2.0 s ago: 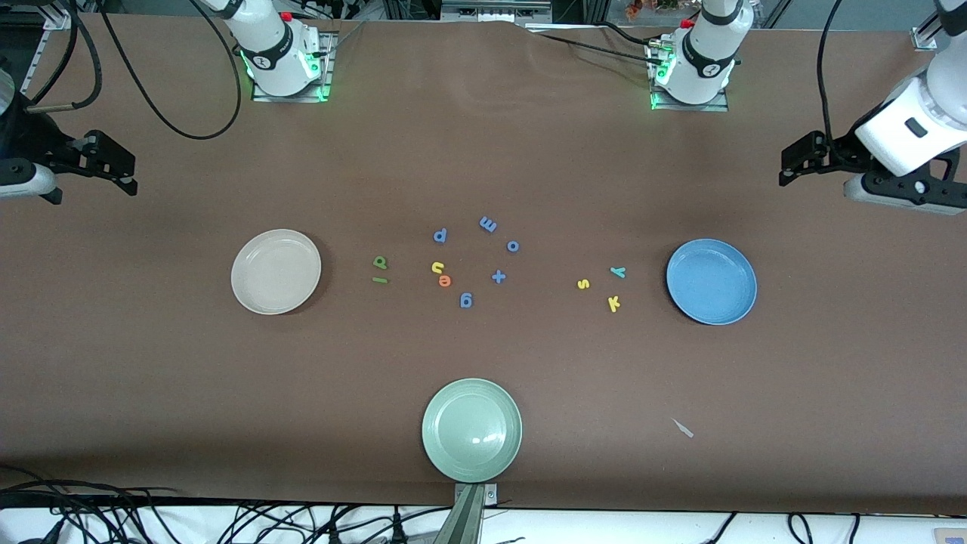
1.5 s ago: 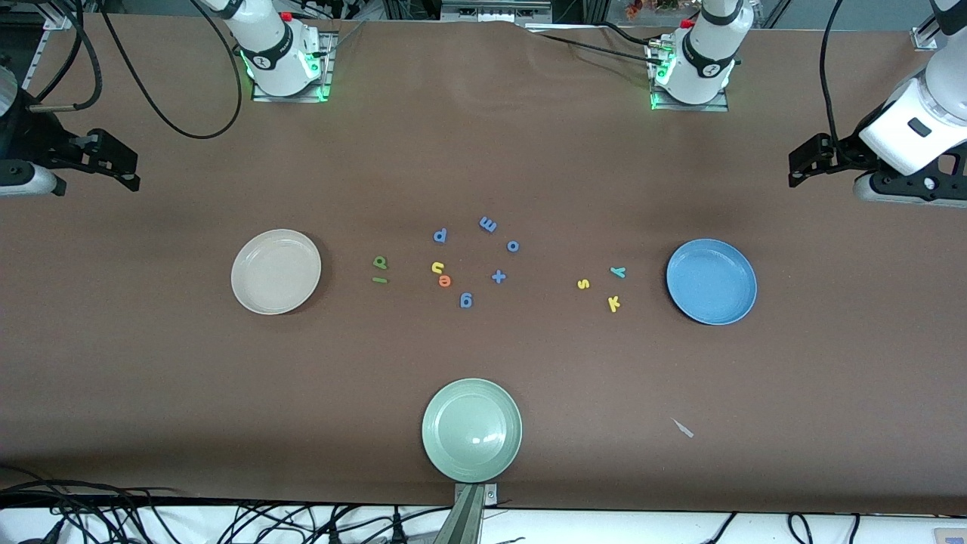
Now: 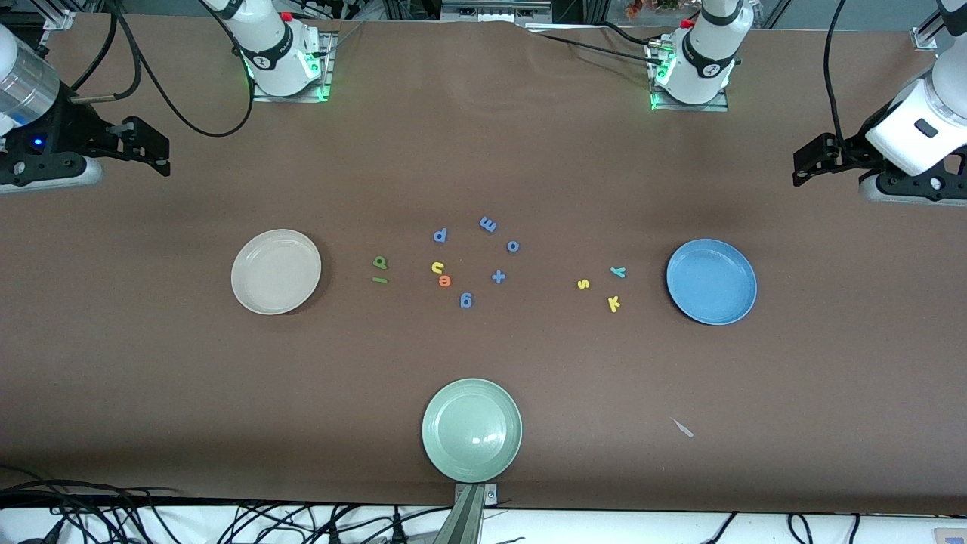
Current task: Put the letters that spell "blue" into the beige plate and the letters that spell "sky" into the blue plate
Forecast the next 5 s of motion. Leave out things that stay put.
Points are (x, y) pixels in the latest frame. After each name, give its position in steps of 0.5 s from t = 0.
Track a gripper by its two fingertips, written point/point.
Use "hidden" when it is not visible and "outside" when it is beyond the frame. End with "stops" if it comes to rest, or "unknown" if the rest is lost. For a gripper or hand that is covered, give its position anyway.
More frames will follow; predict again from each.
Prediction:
robot's left gripper: (796, 180)/(857, 184) (796, 179)/(857, 183) (794, 178)/(854, 182) (785, 178)/(844, 183) (736, 202)/(791, 208) (674, 256)/(723, 257) (641, 265)/(686, 264) (620, 282)/(661, 279) (597, 299)/(632, 294) (603, 298)/(622, 295) (608, 299)/(618, 297)
robot's right gripper: (100, 178)/(165, 171) (100, 178)/(166, 171) (98, 178)/(163, 172) (106, 170)/(169, 162) (108, 164)/(170, 157) (106, 163)/(168, 156) (104, 164)/(166, 157) (104, 174)/(167, 167) (142, 210)/(201, 203) (272, 244)/(325, 239) (343, 262)/(390, 261)

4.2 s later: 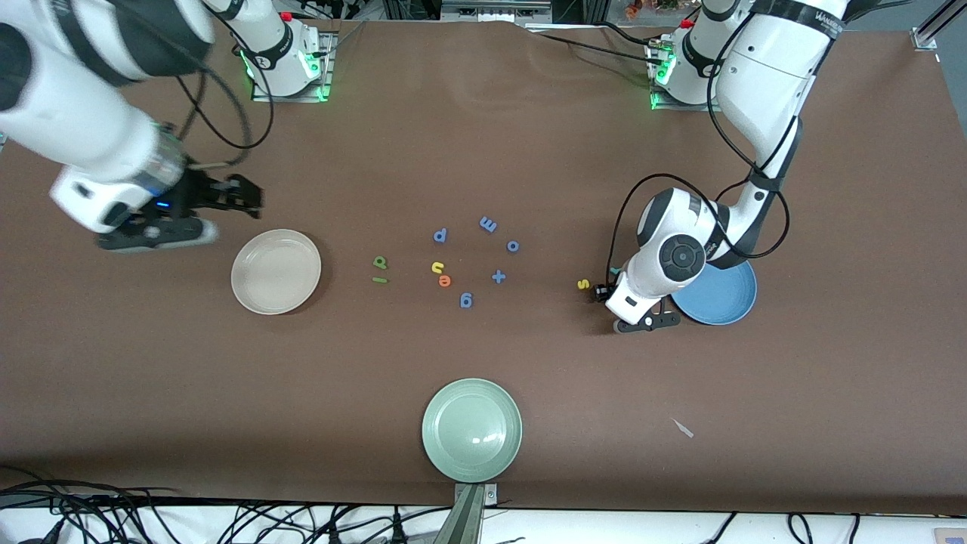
robot's left gripper: (598, 297)/(628, 292) (605, 298)/(619, 296) (614, 296)/(624, 295) (699, 286)/(711, 286) (710, 279)/(734, 282) (621, 274)/(664, 276) (573, 267)/(614, 269) (561, 286)/(594, 288) (564, 283)/(593, 285) (576, 285)/(590, 285) (593, 285)/(604, 285)
robot's right gripper: (196, 220)/(253, 214) (301, 256)/(351, 252) (351, 273)/(396, 273) (344, 271)/(384, 273) (346, 267)/(383, 272) (358, 259)/(395, 264) (365, 259)/(391, 263) (374, 261)/(384, 263) (322, 260)/(334, 260) (273, 263)/(284, 261) (278, 266)/(309, 261)

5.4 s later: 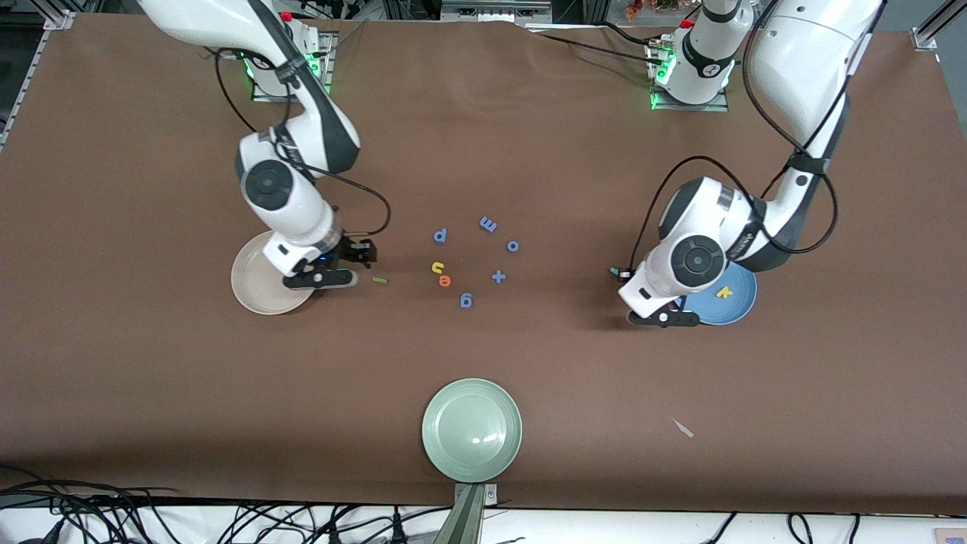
green letter l: (379, 280) (379, 280) (379, 280) (379, 280) hidden hidden hidden hidden hidden (304, 249) (304, 249)
robot's left gripper: (639, 277)/(651, 278) (676, 267)/(688, 267) (688, 267)/(715, 269) (627, 259)/(667, 251) (602, 277)/(634, 260) (604, 277)/(628, 263) (611, 275)/(624, 267) (613, 274)/(622, 269) (615, 275)/(623, 270) (637, 277)/(647, 273) (701, 282)/(717, 280)
robot's right gripper: (335, 267)/(368, 266) (365, 276)/(397, 276) (366, 279)/(398, 279) (368, 281)/(394, 281) (373, 281)/(387, 281) (309, 276)/(325, 274) (274, 263)/(290, 260) (279, 263)/(309, 259) (369, 262)/(398, 263) (414, 257)/(442, 262) (418, 263)/(445, 270)

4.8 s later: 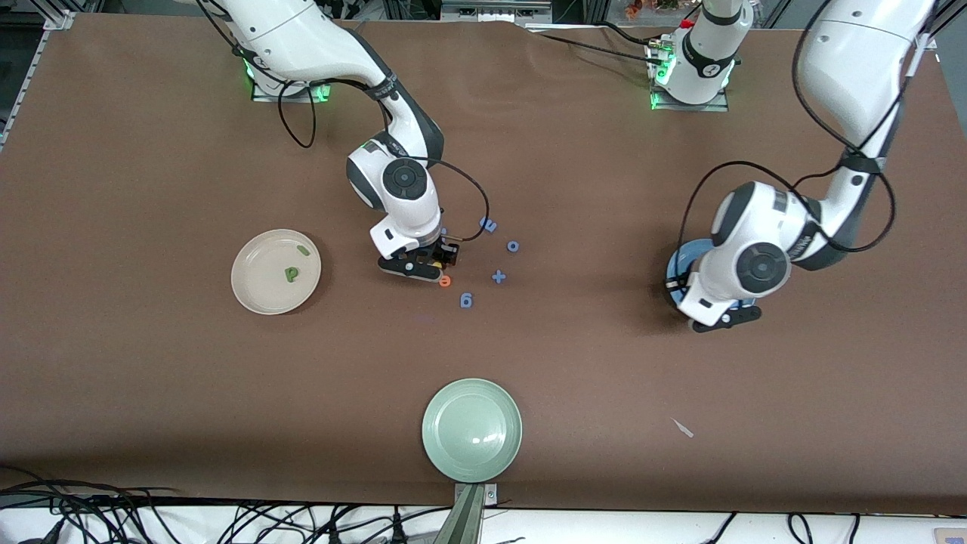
robot's left gripper: (678, 280)/(689, 278) (691, 284)/(723, 281) (708, 260)/(760, 260) (753, 204)/(816, 205) (789, 192)/(850, 197) (778, 196)/(835, 200) (778, 196)/(836, 200) (770, 194)/(829, 199) (749, 188)/(807, 196) (754, 179)/(812, 186) (757, 182)/(815, 189)
robot's right gripper: (415, 260)/(443, 266) (421, 264)/(448, 271) (424, 266)/(448, 272) (426, 271)/(436, 273) (334, 274)/(346, 273) (267, 252)/(280, 251) (267, 253)/(304, 250) (380, 264)/(417, 267) (426, 279)/(461, 285) (431, 277)/(463, 283) (440, 280)/(451, 282)

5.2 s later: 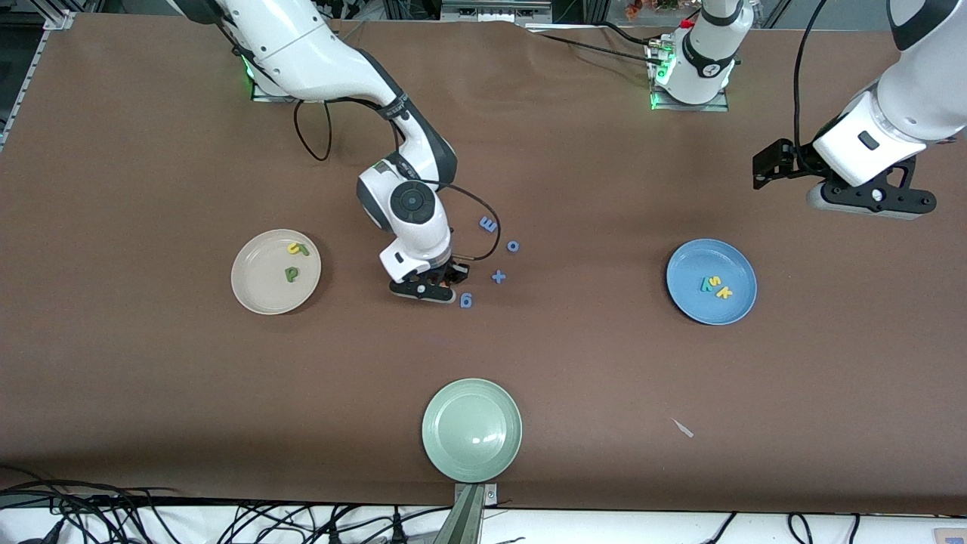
robot's right gripper: (435, 282)/(446, 284) (339, 273)/(353, 273) (272, 254)/(285, 253) (253, 258)/(289, 253) (225, 240)/(269, 235) (182, 209)/(237, 204) (160, 201)/(218, 197) (134, 194)/(194, 191) (135, 190)/(195, 187) (145, 193)/(203, 188) (146, 193)/(204, 189)

